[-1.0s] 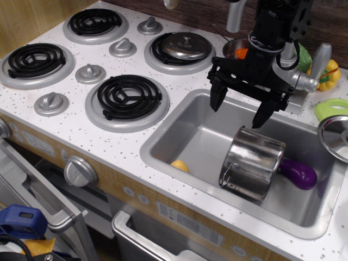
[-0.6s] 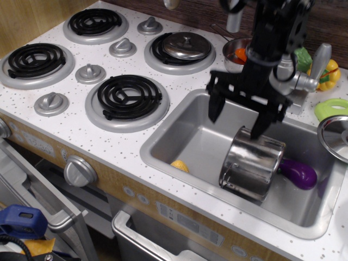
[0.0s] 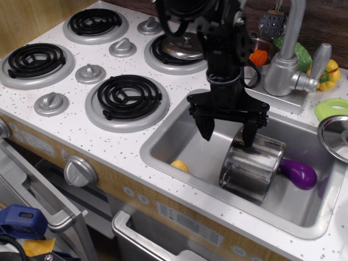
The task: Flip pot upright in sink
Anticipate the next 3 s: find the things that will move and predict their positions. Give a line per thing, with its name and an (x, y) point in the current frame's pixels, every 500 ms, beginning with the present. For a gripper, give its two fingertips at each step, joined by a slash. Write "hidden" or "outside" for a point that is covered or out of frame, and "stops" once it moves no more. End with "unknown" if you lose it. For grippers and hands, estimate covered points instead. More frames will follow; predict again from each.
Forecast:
steel pot: (252, 164) (252, 164) (252, 164) (262, 165) (275, 169) (272, 170) (252, 166)
black robot gripper: (208, 140)/(248, 146) (219, 143)/(257, 144) (232, 141)/(270, 136) (245, 146)/(284, 138) (263, 151)/(302, 146) (264, 153)/(299, 149) (265, 152)/(283, 152)

